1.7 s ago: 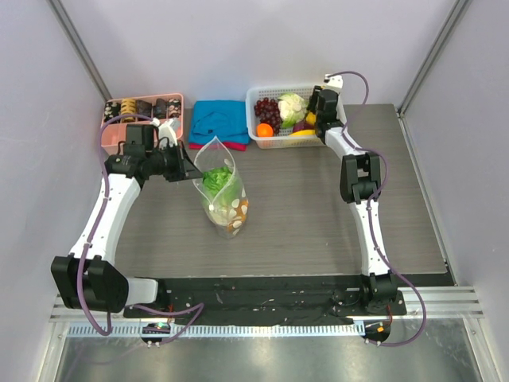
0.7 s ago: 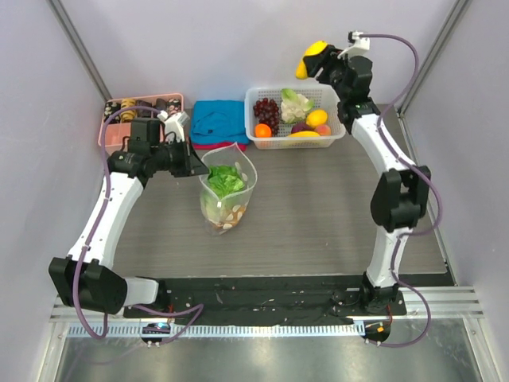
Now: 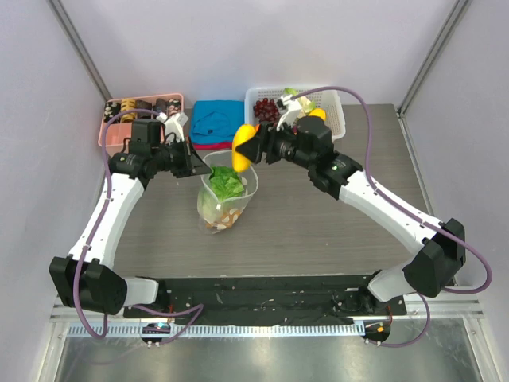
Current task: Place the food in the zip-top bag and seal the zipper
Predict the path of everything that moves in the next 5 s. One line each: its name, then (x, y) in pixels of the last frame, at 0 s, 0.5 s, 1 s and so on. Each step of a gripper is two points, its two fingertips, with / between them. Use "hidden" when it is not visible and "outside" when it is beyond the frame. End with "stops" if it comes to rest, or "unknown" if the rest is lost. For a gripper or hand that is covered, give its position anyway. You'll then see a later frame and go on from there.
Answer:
yellow mango: (243, 147) (233, 172) (229, 197) (231, 205) (230, 205) (230, 205) (230, 205) (230, 206) (231, 206) (229, 207) (226, 208)
yellow lemon: (317, 118) (317, 118) (317, 118) (316, 118) (316, 119) (315, 119) hidden hidden (287, 107) (235, 168) (234, 184)
green lettuce: (221, 192) (216, 192) (215, 193) (219, 193) (218, 193) (218, 193) (218, 193) (218, 194) (218, 194) (215, 194) (210, 195)
orange carrot-like food: (226, 219) (225, 220) (222, 221) (217, 224) (213, 224) (213, 224) (213, 224) (213, 224) (213, 224) (211, 223) (208, 223)
robot's right gripper: (239, 148)/(252, 144) (227, 176)/(242, 173) (218, 175)/(240, 169) (294, 109)/(319, 108) (308, 114)/(328, 113) (306, 120)/(326, 119) (310, 120)/(323, 119) (314, 100)/(328, 99) (279, 108)/(292, 104) (237, 187)/(246, 177) (233, 181)/(245, 174)

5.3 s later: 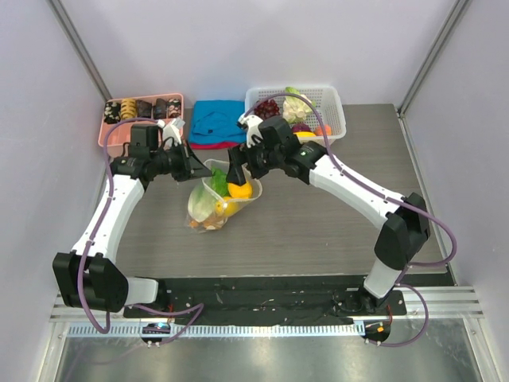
clear dotted zip-top bag: (222, 196) (219, 197) (219, 196) (222, 197) (234, 207) (241, 214) (241, 214) (243, 216) (249, 219) (254, 212) (256, 213)
yellow mango: (224, 208) (221, 209) (221, 209) (226, 210) (245, 216) (258, 220) (257, 220) (257, 218) (259, 217) (266, 208) (267, 208)
yellow lemon: (239, 189) (238, 193) (238, 193) (234, 192) (235, 214) (236, 228) (236, 228) (238, 226) (241, 229) (252, 220) (253, 220)
green lettuce: (209, 196) (207, 194) (207, 194) (210, 197) (226, 206) (237, 212) (236, 212) (243, 218) (251, 228) (255, 226) (256, 227)
orange carrot-like food: (206, 223) (200, 222) (201, 222) (211, 224) (248, 223) (272, 222) (272, 222) (273, 223) (274, 221) (279, 214) (282, 219)
robot's left gripper: (211, 173)/(211, 172) (210, 172)/(210, 172) (210, 173)/(210, 173) (212, 183)/(212, 183) (222, 208)/(230, 211) (205, 210)/(210, 238) (219, 236)/(211, 258) (229, 231)/(229, 231) (238, 227)/(238, 227) (251, 214)/(251, 215) (253, 218)/(253, 218)
robot's right gripper: (228, 180)/(247, 169) (265, 179)/(283, 176) (251, 194)/(264, 193) (250, 175)/(250, 175) (238, 182)/(238, 182) (235, 188)/(235, 188) (235, 189)/(235, 189) (227, 194)/(229, 188) (276, 208)/(283, 184) (275, 225)/(279, 202) (269, 208)/(271, 199)

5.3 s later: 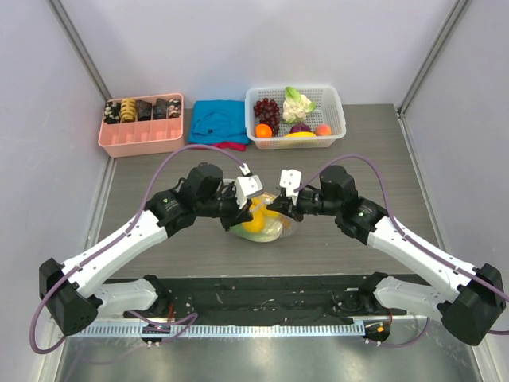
orange carrot-like food: (284, 222) (285, 226) (287, 231) (288, 232) (289, 231) (290, 230) (287, 228) (284, 227) (286, 224) stops
robot's left gripper: (253, 218)/(253, 218) (256, 199)/(259, 211) (269, 200)/(270, 212) (268, 193)/(269, 209) (275, 203)/(275, 206) (265, 204)/(265, 206) (233, 199)/(233, 202) (207, 198)/(207, 201) (201, 202)/(202, 205) (224, 198)/(229, 222) (241, 210)/(243, 221)
robot's right gripper: (267, 206)/(267, 206) (268, 205)/(268, 205) (269, 205)/(269, 205) (269, 207)/(269, 207) (271, 208)/(271, 208) (276, 209)/(276, 209) (281, 205)/(281, 205) (286, 201)/(286, 200) (286, 201)/(286, 201) (281, 206)/(281, 206) (282, 209)/(282, 209)

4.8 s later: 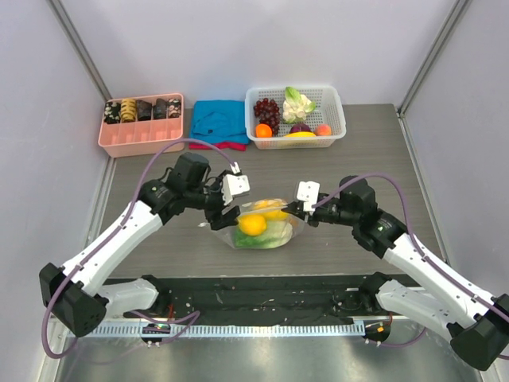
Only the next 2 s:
clear dotted zip-top bag: (258, 224) (256, 218) (261, 194) (265, 203) (272, 224)
yellow mango: (271, 210) (277, 205) (281, 180) (284, 193) (291, 227)
yellow lemon: (252, 224) (255, 214) (261, 191) (266, 209) (267, 236)
green lettuce: (263, 235) (263, 229) (266, 204) (267, 209) (268, 213)
orange carrot-like food: (289, 224) hidden hidden (292, 185) (297, 203)
robot's left gripper: (234, 200)/(239, 223) (245, 215)/(245, 215) (263, 167)/(263, 167) (263, 222)/(263, 224) (253, 205)/(267, 222)
robot's right gripper: (282, 208)/(282, 208) (282, 216)/(284, 206) (289, 192)/(310, 173) (300, 180)/(324, 171) (312, 187)/(336, 186)

